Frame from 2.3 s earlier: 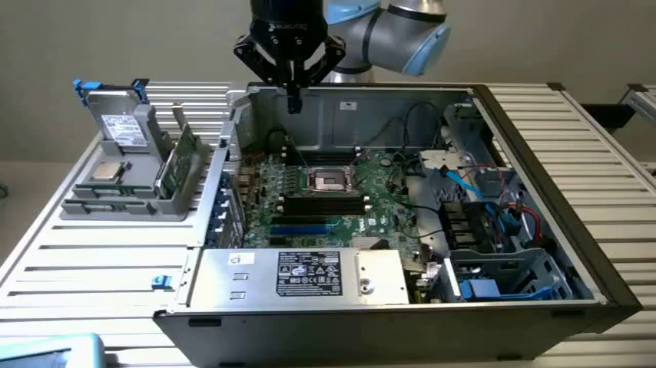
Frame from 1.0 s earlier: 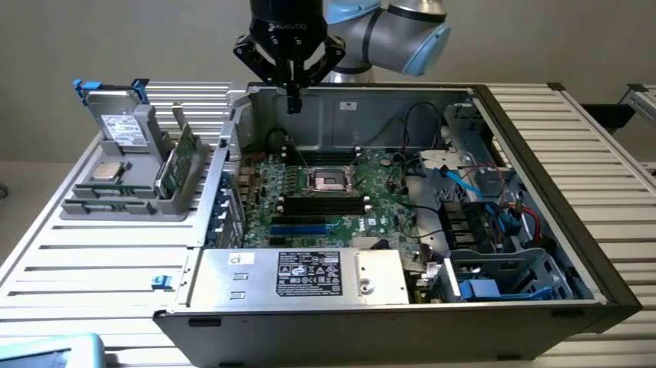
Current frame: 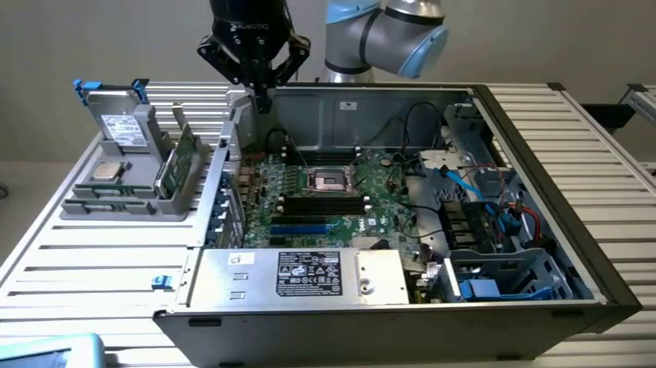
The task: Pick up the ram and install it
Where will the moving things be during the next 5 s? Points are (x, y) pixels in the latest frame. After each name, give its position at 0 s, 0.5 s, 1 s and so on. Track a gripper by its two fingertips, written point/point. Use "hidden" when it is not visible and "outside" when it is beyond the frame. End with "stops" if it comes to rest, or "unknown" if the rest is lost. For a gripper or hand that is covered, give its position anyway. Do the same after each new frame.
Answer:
gripper: (264, 106)/(263, 106) (246, 107)/(246, 107) (229, 107)/(228, 107) (213, 107)/(213, 107) (197, 108)/(196, 108) (179, 109)/(178, 109) (162, 110)/(161, 110) (145, 112)/(144, 112) (129, 117)/(128, 117) (114, 120)/(113, 120) (99, 122)/(98, 122)

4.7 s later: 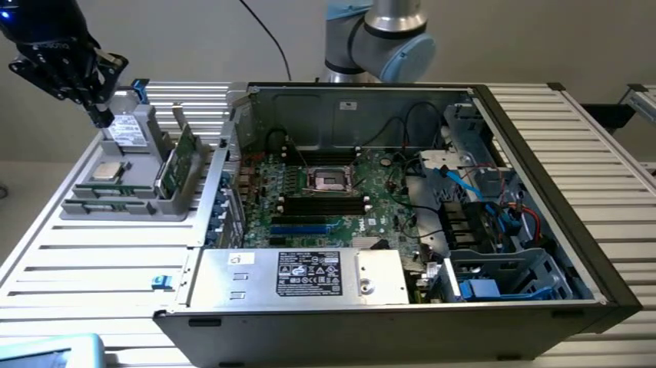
gripper: (108, 121)/(107, 121) (93, 122)/(92, 122) (79, 123)/(78, 123) (68, 122)/(68, 122) (63, 121)/(62, 121) stops

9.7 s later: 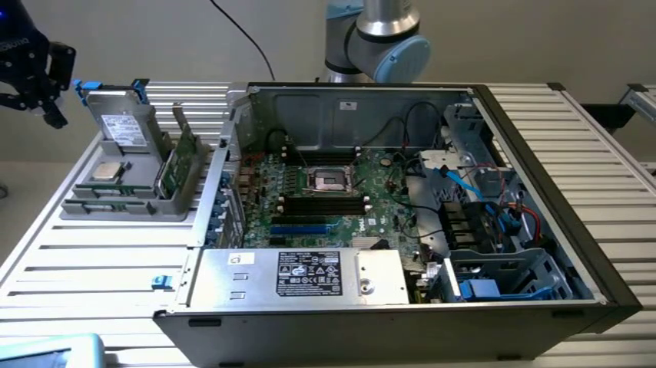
gripper: (58, 123)/(58, 123) (58, 123)/(57, 124) (58, 123)/(57, 124) (58, 124)/(58, 124) (59, 124)/(59, 124) (59, 124)/(58, 124) (59, 124)/(58, 124) (60, 124)/(58, 125) (64, 120)/(53, 129) (68, 120)/(53, 135) (71, 123)/(57, 138)

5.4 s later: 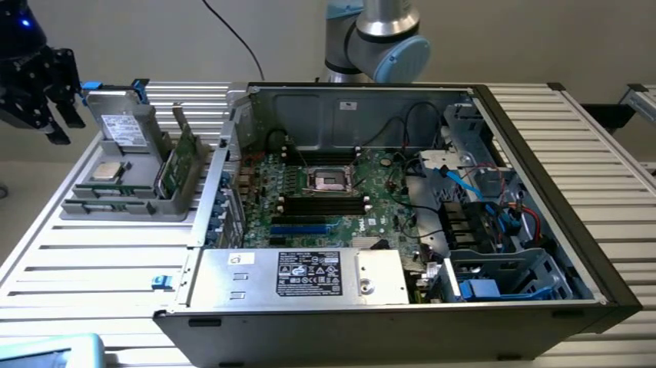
gripper: (75, 127)/(61, 141) (81, 132)/(67, 146) (84, 137)/(71, 151) (86, 142)/(74, 156) (90, 146)/(78, 161) (94, 151)/(82, 165) (96, 155)/(85, 170) (99, 159)/(88, 174) (102, 164)/(90, 178) (104, 168)/(93, 183) (106, 173)/(96, 187)

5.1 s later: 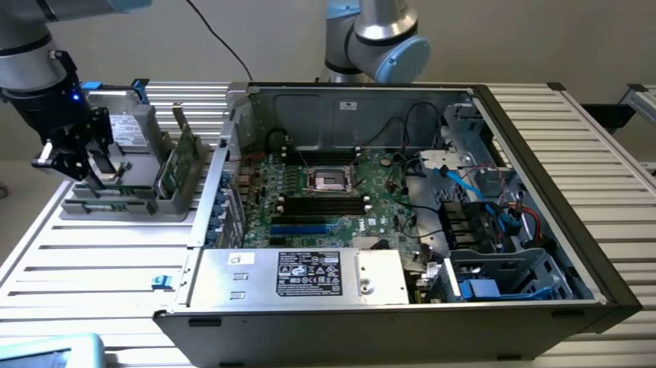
gripper: (107, 174)/(96, 188) (109, 178)/(99, 193) (112, 183)/(101, 198) (113, 188)/(103, 202) (115, 191)/(105, 206) (117, 194)/(107, 208) stops

